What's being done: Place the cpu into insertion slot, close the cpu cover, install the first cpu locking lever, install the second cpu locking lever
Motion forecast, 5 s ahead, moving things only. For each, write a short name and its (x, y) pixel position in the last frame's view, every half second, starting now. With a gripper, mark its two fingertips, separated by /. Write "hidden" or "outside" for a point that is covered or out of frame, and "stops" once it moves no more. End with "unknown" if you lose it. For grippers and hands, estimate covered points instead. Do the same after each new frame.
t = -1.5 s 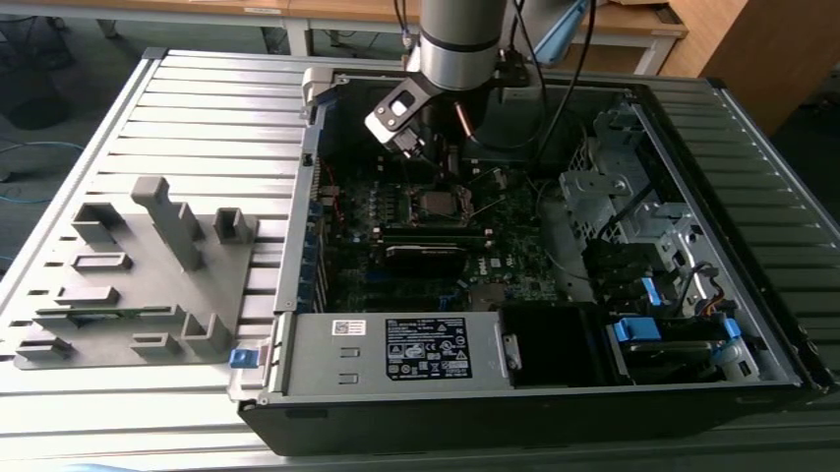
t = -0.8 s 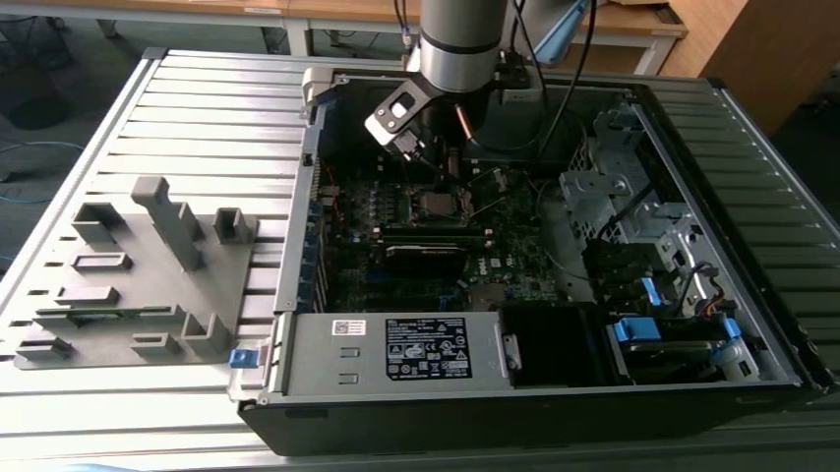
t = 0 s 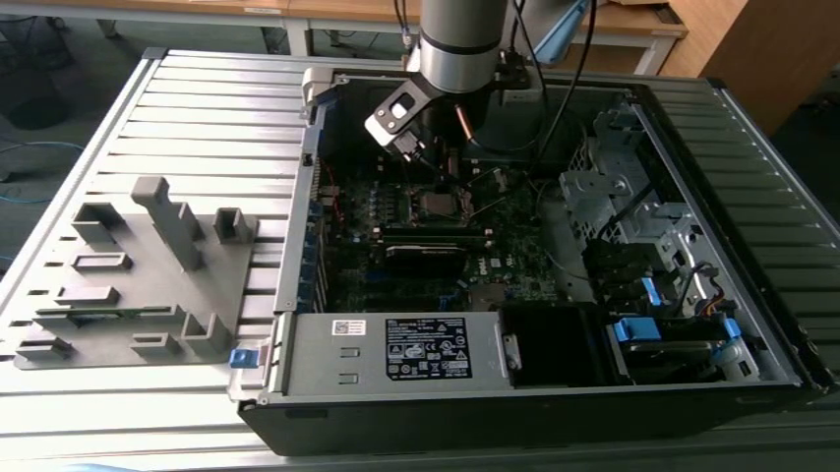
gripper: (446, 190)/(446, 190) (446, 190)/(446, 190) (447, 186)/(447, 186) (448, 181)/(447, 181) (448, 177)/(448, 176) (449, 172)/(449, 171) (449, 170)/(449, 170) (449, 170)/(449, 170) (453, 170)/(453, 169) (461, 170)/(461, 169) (481, 169)/(481, 169)

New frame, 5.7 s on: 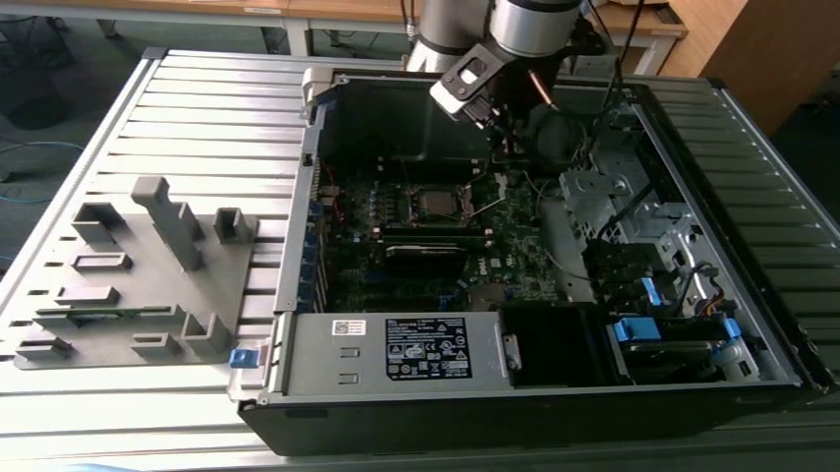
gripper: (496, 169)/(496, 169) (504, 169)/(504, 169) (510, 169)/(510, 169) (515, 169)/(515, 169) (520, 169)/(520, 168) (523, 169)/(523, 169) stops

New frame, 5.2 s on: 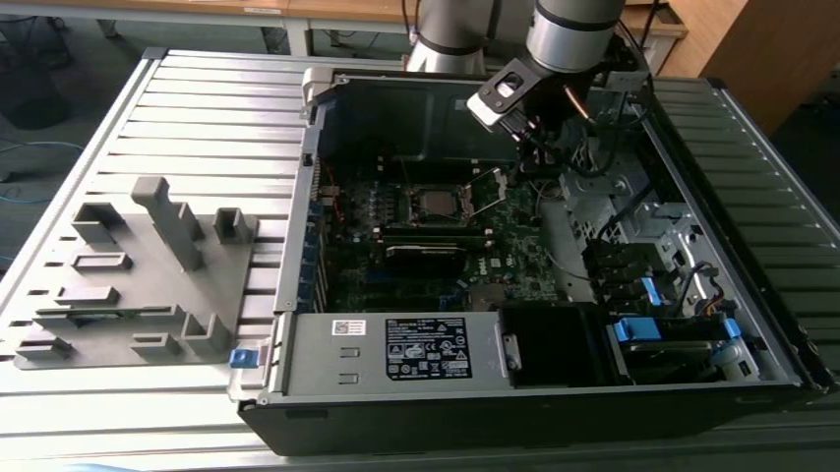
metal CPU socket cover: (484, 193) (484, 193) (484, 193) (484, 193) (484, 193) (484, 193) (483, 192) (480, 189) (476, 187) (469, 185) (451, 194)
gripper: (522, 176)/(522, 176) (521, 178)/(521, 178) (520, 181)/(520, 181) (519, 183)/(519, 183) (518, 182)/(518, 182) (517, 181)/(517, 180) (514, 181)/(514, 181) (507, 181)/(507, 181) (498, 182)/(498, 181) (488, 182)/(488, 182) (476, 183)/(476, 182)

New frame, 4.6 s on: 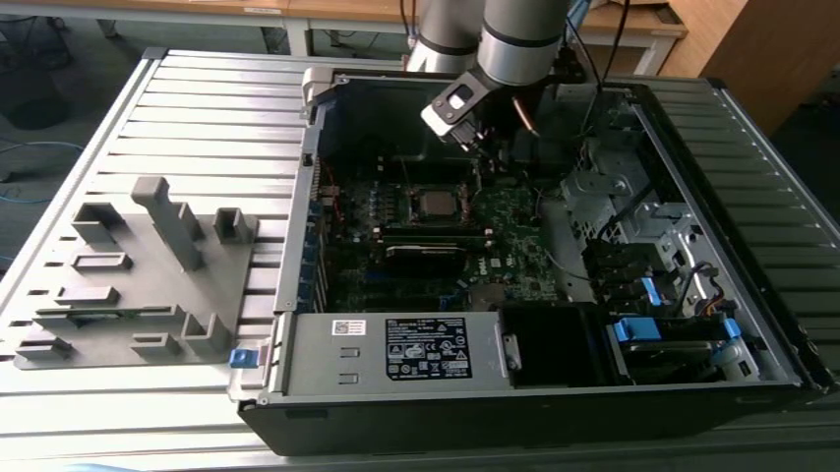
metal CPU socket cover: (467, 185) (448, 196) (439, 202) stops
gripper: (486, 182)/(486, 182) (474, 183)/(474, 182) (470, 183)/(470, 183) (470, 183)/(470, 183) (469, 183)/(469, 183) (466, 184)/(466, 183) (466, 184)/(466, 183) (461, 184)/(461, 184) (455, 185)/(455, 185) stops

